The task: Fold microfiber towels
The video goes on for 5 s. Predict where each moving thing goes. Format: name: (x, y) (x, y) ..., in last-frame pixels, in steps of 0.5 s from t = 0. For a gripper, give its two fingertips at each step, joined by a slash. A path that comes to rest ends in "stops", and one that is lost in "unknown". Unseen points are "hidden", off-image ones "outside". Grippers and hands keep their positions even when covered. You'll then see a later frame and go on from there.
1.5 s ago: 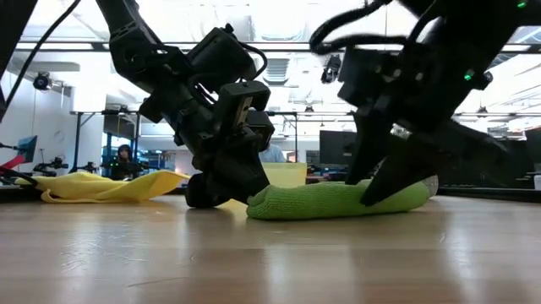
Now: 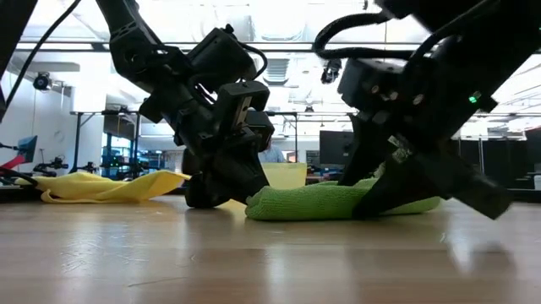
green microfiber towel: (340, 200) (329, 198) (320, 174) (314, 75) (312, 30) (316, 32) (323, 45) (318, 53) (307, 47) (308, 38) (314, 39)
robot's left gripper: (243, 267)/(244, 266) (243, 267)/(244, 266) (263, 204)/(263, 203) outside outside outside outside (290, 17)/outside (300, 59)/(300, 7) (279, 81)/(276, 32) (272, 62)/(268, 21)
robot's right gripper: (356, 227)/(343, 201) (348, 215)/(341, 199) (333, 192)/(332, 191) (317, 63)/(317, 64) (311, 2)/(311, 3) (341, 60)/(341, 60) (321, 43)/(321, 43) (313, 34)/(314, 35) (300, 20)/(300, 21) (305, 8)/(305, 9) (314, 9)/(314, 11)

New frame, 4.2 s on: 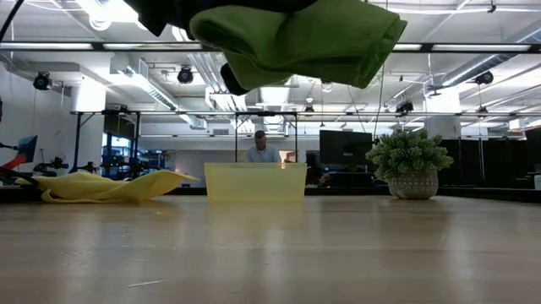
green microfiber towel: (303, 42) (311, 35) (316, 41) (286, 66) (265, 72) (254, 93) (251, 115) (248, 136) (260, 140) (277, 128) (242, 151)
robot's left gripper: (298, 67)/(295, 13) (274, 76)/(270, 28) (264, 48)/(260, 23) (238, 54)/(237, 53) (234, 54)/(234, 54) (240, 79)/(240, 79) (241, 115)/(241, 115) (228, 130)/(228, 130) (270, 111)/(270, 111) (259, 109)/(259, 109) (240, 134)/(240, 134)
robot's right gripper: (300, 14)/(300, 15) (313, 9)/(313, 10) (316, 14)/(316, 15) (293, 44)/(293, 45) (269, 62)/(272, 66) (286, 73)/(291, 80) (310, 52)/(312, 57) (347, 36)/(349, 40) (353, 40)/(355, 45) (353, 46)/(356, 51) (351, 41)/(353, 46)

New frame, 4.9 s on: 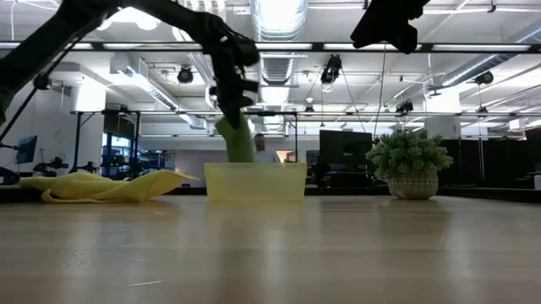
green microfiber towel: (240, 149) (252, 160) (244, 169) (241, 160) (236, 152) (230, 151) (229, 153) (229, 159) (232, 167) (236, 170) (243, 174)
translucent yellow plastic bin: (255, 182) (255, 182) (259, 182) (260, 182) (262, 182) (259, 182) (238, 182) (225, 182) stops
robot's left gripper: (236, 126)/(236, 126) (246, 141)/(246, 141) (238, 160)/(238, 160) (234, 144)/(234, 144) (226, 134)/(226, 134) (226, 132)/(226, 132) (225, 135)/(226, 135) (229, 151)/(229, 151) (230, 158)/(230, 158) (241, 157)/(241, 157) (257, 149)/(264, 147)
robot's right gripper: (351, 41)/(353, 46) (354, 39)/(356, 44) (355, 40)/(356, 45) (355, 42)/(356, 47) (309, 111)/(311, 115) (273, 152)/(274, 156) (229, 165)/(232, 168) (227, 166)/(230, 169) (232, 172)/(235, 174) (224, 155)/(226, 157) (240, 139)/(242, 141)

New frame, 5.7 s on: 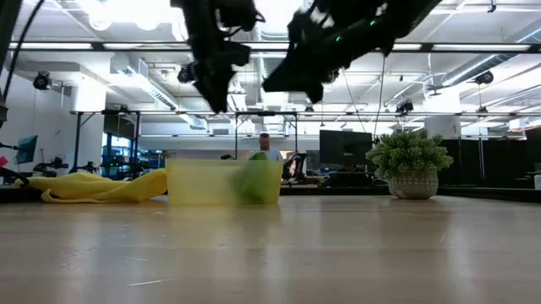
green microfiber towel: (252, 179) (252, 179) (252, 179) (252, 160) (252, 137) (250, 118) (246, 104) (242, 91) (234, 90) (225, 92) (218, 95)
robot's left gripper: (215, 112)/(222, 112) (168, 142)/(173, 141) (175, 135)/(180, 133) (175, 137)/(180, 135) (176, 137)/(180, 136) (220, 77)/(224, 74) (230, 57)/(233, 53) (233, 50)/(234, 46) (223, 47)/(223, 47) (222, 37)/(222, 37) (220, 45)/(220, 45)
robot's right gripper: (262, 90)/(263, 94) (242, 139)/(243, 141) (246, 145)/(246, 148) (250, 168)/(248, 163) (245, 121)/(245, 121) (245, 58)/(245, 58) (245, 47)/(245, 47) (240, 39)/(240, 40) (240, 40)/(240, 42) (225, 36)/(232, 45) (215, 28)/(225, 38)

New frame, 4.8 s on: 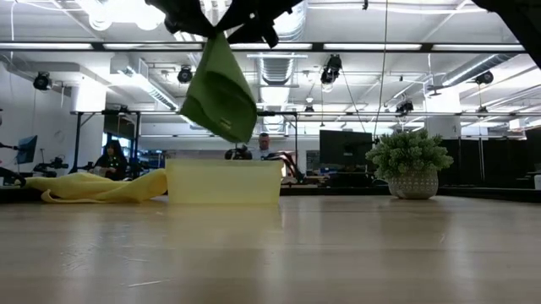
green microfiber towel: (220, 93) (216, 99) (217, 92) (221, 88) (219, 87) (218, 82) (217, 72) (216, 62) (214, 61) (219, 63) (238, 74)
robot's left gripper: (219, 39)/(219, 39) (222, 45)/(222, 45) (223, 38)/(223, 38) (224, 30)/(224, 30) (224, 30)/(224, 30) (226, 26)/(226, 26) (222, 30)/(222, 30) (223, 11)/(223, 11) (216, 4)/(216, 4) (214, 7)/(214, 7) (212, 28)/(212, 28)
robot's right gripper: (216, 28)/(225, 39) (223, 36)/(236, 40) (220, 26)/(234, 29) (226, 41)/(239, 42) (220, 41)/(233, 43) (223, 29)/(237, 31) (232, 43)/(245, 42) (227, 64)/(239, 65) (228, 66)/(238, 68) (238, 57)/(242, 59) (253, 55)/(253, 55)

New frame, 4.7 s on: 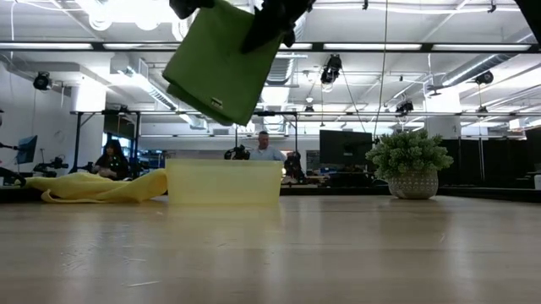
green microfiber towel: (223, 63) (249, 81) (227, 112) (220, 142) (225, 158) (236, 133) (237, 97) (232, 118) (234, 152) (220, 161) (215, 162)
translucent yellow plastic bin: (224, 182) (224, 182) (224, 182) (224, 182) (224, 182) (224, 182) (224, 182) (224, 182) (224, 182) (213, 182) (209, 182)
robot's left gripper: (215, 7)/(215, 7) (207, 50)/(207, 50) (193, 80)/(193, 80) (197, 110)/(197, 110) (199, 133)/(199, 133) (207, 100)/(207, 100) (196, 35)/(196, 35) (184, 113)/(184, 113) (189, 131)/(189, 131) (189, 151)/(189, 151) (187, 142)/(187, 142)
robot's right gripper: (244, 51)/(244, 52) (252, 53)/(252, 54) (235, 79)/(235, 79) (227, 118)/(227, 118) (237, 144)/(237, 144) (249, 119)/(249, 119) (244, 37)/(244, 37) (240, 101)/(240, 101) (238, 129)/(239, 129) (227, 153)/(227, 153) (228, 150)/(228, 150)

